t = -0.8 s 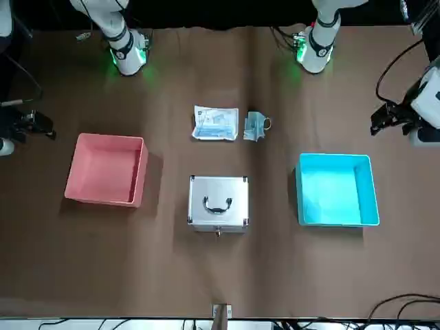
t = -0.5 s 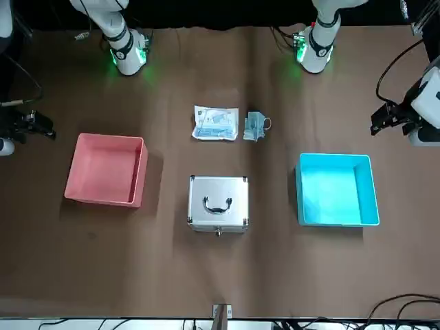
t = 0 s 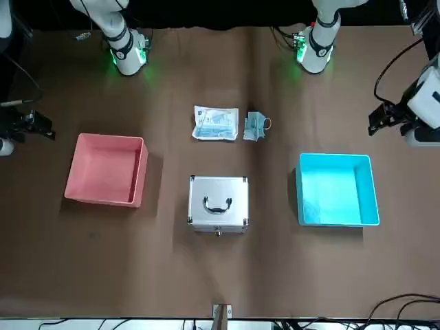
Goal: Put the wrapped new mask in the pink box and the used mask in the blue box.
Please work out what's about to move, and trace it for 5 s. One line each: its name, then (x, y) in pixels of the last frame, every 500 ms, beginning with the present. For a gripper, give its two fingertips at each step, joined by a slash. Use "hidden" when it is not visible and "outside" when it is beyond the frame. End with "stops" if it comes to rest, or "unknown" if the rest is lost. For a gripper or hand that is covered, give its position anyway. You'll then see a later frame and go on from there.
folded blue used mask: (256, 126) (256, 126) (256, 126) (256, 126) (256, 126) (256, 126) hidden hidden hidden (316, 181) (326, 188)
left gripper: (54, 140)/(55, 135) (79, 144)/(80, 138) (105, 147)/(105, 140) (130, 145)/(130, 139) (159, 145)/(159, 138) (183, 143)/(184, 136) (199, 140)/(200, 132) (202, 136)/(203, 127) (205, 133)/(206, 124) (207, 130)/(208, 124) (207, 129)/(207, 125)
right gripper: (371, 135)/(368, 130) (326, 141)/(325, 135) (282, 144)/(282, 137) (257, 133)/(257, 126) (252, 129)/(252, 119) (249, 127)/(249, 117) (249, 127)/(249, 123) (259, 135)/(259, 131) (288, 152)/(288, 148) (315, 166)/(315, 161) (325, 176)/(325, 171)

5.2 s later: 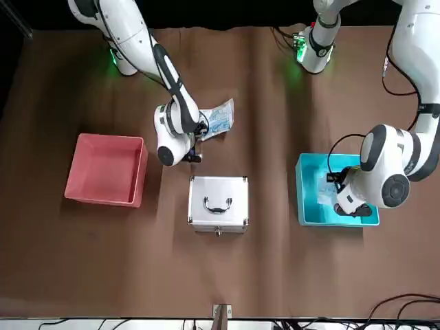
wrapped mask in white packet: (213, 121) (202, 126) (180, 125) (139, 153) (103, 171) (103, 171) (107, 172) (111, 174) stops
left gripper: (207, 129)/(206, 125) (193, 138)/(193, 133) (168, 141)/(167, 136) (123, 158)/(123, 154) (88, 171)/(88, 168) (90, 175)/(89, 171) (94, 174)/(93, 169) (86, 180)/(86, 174) (55, 167)/(55, 161) (42, 144)/(42, 137) (43, 127)/(44, 121)
right gripper: (327, 181)/(327, 176) (329, 185)/(329, 179) (329, 189)/(329, 181) (344, 188)/(344, 180) (349, 171)/(347, 163) (353, 156)/(351, 147) (355, 143)/(353, 135) (363, 142)/(360, 135) stops

